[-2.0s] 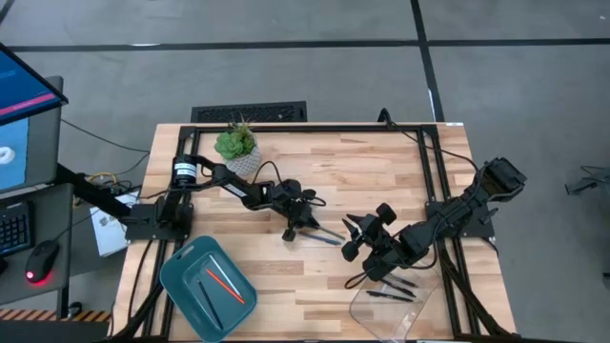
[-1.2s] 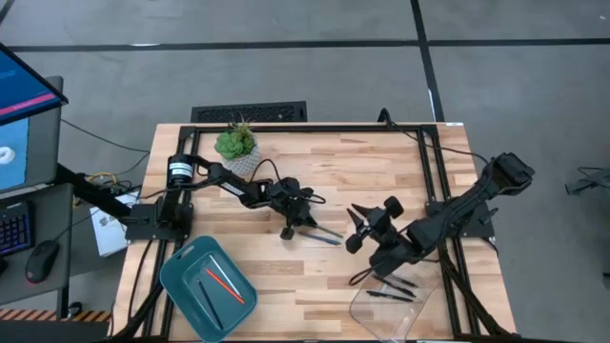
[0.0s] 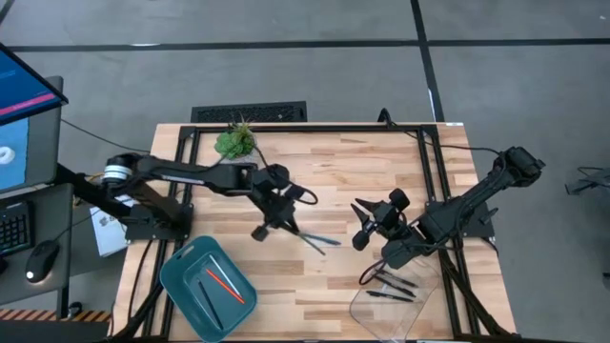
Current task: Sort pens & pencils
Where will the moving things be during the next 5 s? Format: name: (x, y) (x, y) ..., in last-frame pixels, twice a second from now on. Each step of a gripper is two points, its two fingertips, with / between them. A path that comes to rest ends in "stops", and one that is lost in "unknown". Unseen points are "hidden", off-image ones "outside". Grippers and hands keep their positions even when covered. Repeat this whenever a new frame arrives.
green pencil: (308, 242) (288, 248) (264, 274) (246, 275) (228, 276) (221, 276) (221, 276) (221, 276) (224, 277) (227, 277) (229, 277)
black pencil: (211, 305) (211, 305) (211, 305) (211, 305) (211, 305) (215, 304) (222, 301) (229, 299) (227, 304) (225, 309) (224, 313)
robot's left gripper: (298, 232)/(297, 232) (278, 236)/(278, 236) (257, 261)/(257, 261) (241, 266)/(241, 267) (224, 268)/(224, 268) (212, 271)/(212, 271) (214, 278)/(214, 278) (213, 280)/(212, 281) (217, 278)/(215, 280) (229, 263)/(227, 265) (244, 213)/(244, 216)

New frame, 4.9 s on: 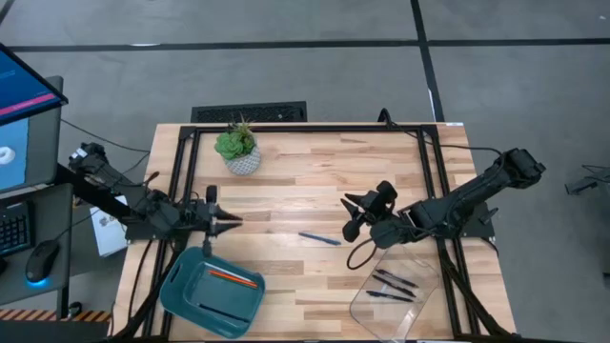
robot's left gripper: (242, 221)/(242, 224) (256, 203)/(256, 206) (269, 211)/(270, 214) stops
robot's right gripper: (341, 200)/(346, 194) (341, 205)/(345, 199) (339, 223)/(341, 216) (324, 226)/(326, 220) (321, 238)/(323, 232) (325, 239)/(327, 233) (326, 240)/(328, 234) (326, 244)/(328, 238) (322, 240)/(324, 234) (313, 244)/(314, 238) (307, 239)/(309, 234)

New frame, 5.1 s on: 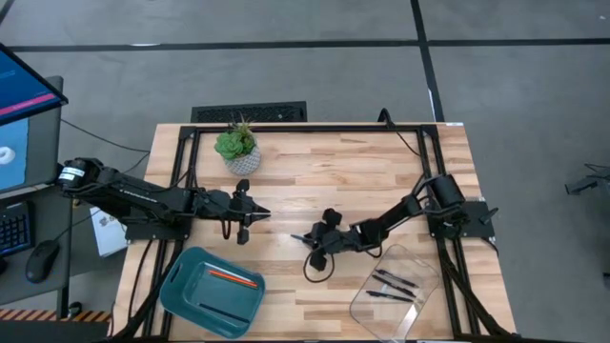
blue pen: (311, 241) (311, 241) (311, 241) (311, 241) (310, 241) (310, 241) (307, 225) (318, 225) (344, 259) (372, 285) (386, 288)
robot's right gripper: (306, 239)/(308, 233) (306, 239)/(308, 233) (307, 242)/(309, 236) (307, 241)/(308, 236) (305, 241)/(307, 238) (304, 241)/(305, 238) (299, 225)/(300, 221) (307, 214)/(308, 210) (331, 257)/(331, 252) (360, 288)/(359, 283) (391, 286)/(391, 282)

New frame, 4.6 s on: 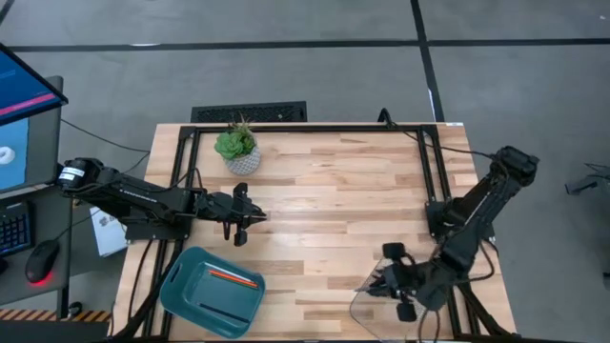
blue pen: (377, 289) (388, 287) (399, 286) (402, 282) (400, 278) (394, 277) (389, 280) stops
clear plastic container: (395, 293) (395, 293) (395, 293) (395, 293) (391, 293) (386, 291) (380, 290) stops
black pen: (390, 296) (390, 296) (390, 296) (390, 296) (387, 296) (381, 294) (375, 292) stops
black pen: (394, 286) (394, 286) (394, 286) (394, 286) (390, 286) (385, 284) (380, 281) stops
black pen: (397, 278) (397, 278) (397, 278) (397, 278) (394, 277) (389, 275) (384, 274) stops
robot's left gripper: (266, 216)/(266, 218) (266, 216)/(266, 218) (266, 216)/(266, 218) (266, 216)/(266, 218) (266, 216)/(266, 218) (266, 216)/(266, 218) (266, 216)/(266, 218) (266, 216)/(266, 218) (269, 214)/(269, 216) (248, 201)/(247, 204) (223, 198)/(222, 201)
robot's right gripper: (367, 290)/(366, 285) (393, 288)/(393, 283) (394, 288)/(394, 284) (397, 287)/(398, 283) (396, 276)/(397, 273) (390, 278)/(391, 274) (384, 272)/(385, 267) (383, 284)/(383, 278) (382, 280)/(381, 272) (399, 248)/(398, 241) (402, 224)/(402, 217)

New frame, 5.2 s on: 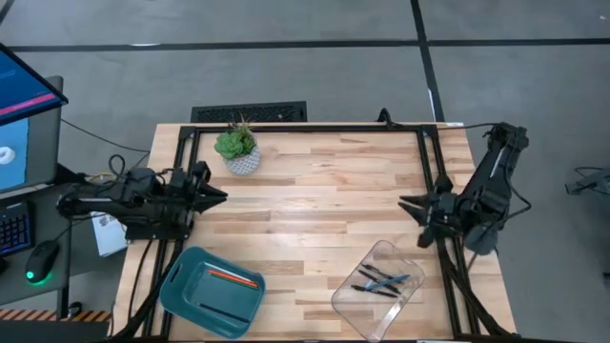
robot's left gripper: (227, 195)/(226, 197) (249, 207)/(248, 210) (244, 208)/(243, 211) (245, 179)/(245, 182) (243, 178)/(243, 181) (235, 181)/(235, 184) (237, 172)/(238, 175) (240, 181)/(241, 183) (241, 184)/(242, 187) (242, 187)/(242, 190) (241, 192)/(242, 194)
robot's right gripper: (399, 205)/(400, 199) (364, 231)/(364, 223) (359, 190)/(358, 182) (375, 177)/(375, 170) (368, 188)/(368, 182) (366, 180)/(366, 174) (374, 177)/(374, 171) (374, 181)/(375, 175) (374, 186)/(374, 180) stops

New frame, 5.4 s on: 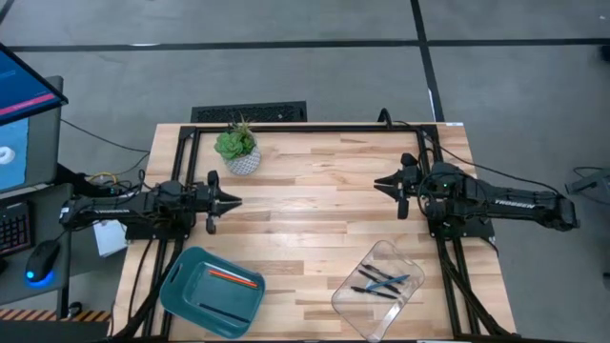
robot's left gripper: (242, 201)/(242, 203) (243, 201)/(243, 204) (246, 206)/(246, 208) (246, 206)/(246, 208) (246, 214)/(245, 216) (245, 215)/(245, 217) (246, 208)/(246, 210) stops
robot's right gripper: (374, 186)/(374, 181) (374, 188)/(375, 182) (373, 188)/(373, 183) (371, 191)/(372, 185) (372, 194)/(374, 189) (373, 195)/(375, 191) (373, 195)/(374, 190) (374, 196)/(374, 190) (382, 185)/(383, 179) (385, 175)/(386, 170) (381, 195)/(381, 189)

